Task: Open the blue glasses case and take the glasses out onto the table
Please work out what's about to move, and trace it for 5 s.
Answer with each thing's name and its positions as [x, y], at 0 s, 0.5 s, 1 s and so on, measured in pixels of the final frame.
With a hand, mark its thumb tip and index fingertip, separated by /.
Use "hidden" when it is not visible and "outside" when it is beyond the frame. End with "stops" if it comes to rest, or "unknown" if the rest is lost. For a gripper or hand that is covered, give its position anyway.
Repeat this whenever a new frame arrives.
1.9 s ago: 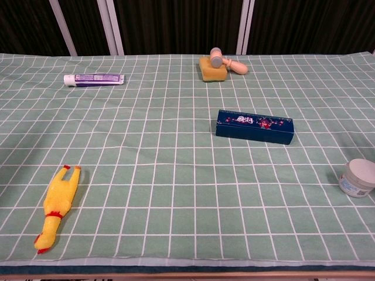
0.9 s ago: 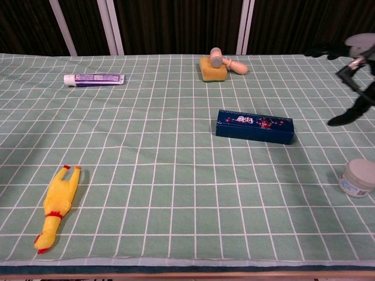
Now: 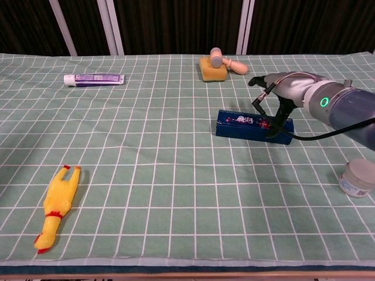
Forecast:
blue glasses case: [255, 127] [255, 126] [255, 126] [255, 126] [255, 126] [255, 126] [255, 126] [256, 126] [257, 124] [256, 120] [255, 119]
robot hand: [267, 136]/[249, 84] [272, 136]/[257, 85] [254, 137]/[240, 93] [241, 140]/[229, 104] [232, 144]/[221, 112] [233, 141]/[219, 114] [236, 136]/[220, 115] [239, 133]/[223, 114] [243, 125]/[228, 106] [242, 97]/[229, 73] [253, 99]/[240, 70]

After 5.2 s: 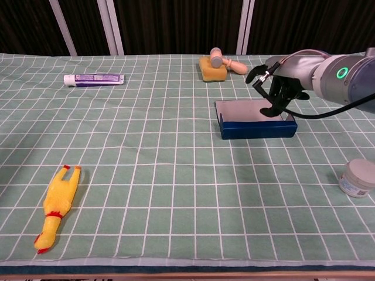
blue glasses case: [255, 119] [255, 120] [249, 125] [253, 141] [278, 152] [301, 158] [326, 162] [327, 156] stops
round wire-frame glasses: hidden hidden hidden [265, 142] [287, 146] [304, 146] [320, 147] [318, 143] stops
small white jar: [358, 178] [358, 178] [358, 178] [358, 178] [358, 178] [366, 179] hidden hidden hidden hidden hidden
robot hand: [262, 111]/[247, 81] [251, 139]/[238, 114] [244, 151]/[236, 129] [271, 163]/[260, 150] [321, 173]/[306, 157] [351, 170]/[336, 155] [364, 166]/[350, 149] [349, 153]/[338, 137] [334, 131]/[325, 117] [328, 124]/[320, 112] [327, 131]/[321, 119]

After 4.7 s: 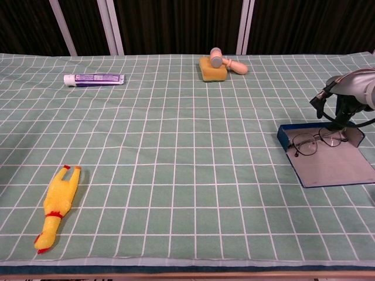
blue glasses case: [326, 154] [326, 154] [327, 157] [326, 158] [310, 151] [281, 137] [251, 119] [251, 121] [248, 118] [248, 114] [250, 114]
round wire-frame glasses: [317, 141] [317, 141] [318, 144] [318, 145] [302, 136] [273, 123] [247, 107] [246, 111] [243, 110] [244, 107] [247, 113]
robot hand: [328, 127]/[319, 116] [326, 133]/[322, 122] [325, 134]/[323, 124] [324, 133]/[322, 124] [308, 124]/[307, 116] [279, 111]/[279, 102] [251, 98]/[255, 87] [251, 99]/[254, 87] [248, 97]/[251, 85] [250, 90]/[255, 79] [253, 90]/[257, 78]

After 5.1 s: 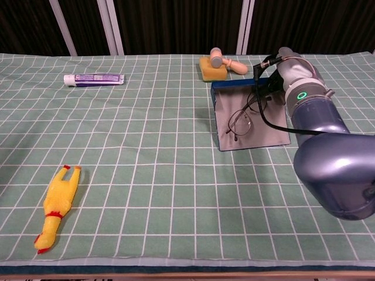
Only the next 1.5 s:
blue glasses case: [250, 114] [250, 114] [247, 104] [244, 105]
round wire-frame glasses: [248, 115] [267, 154] stops
robot hand: [253, 90]/[258, 78] [253, 90]/[258, 78] [252, 82]/[254, 68] [249, 80]/[251, 61]

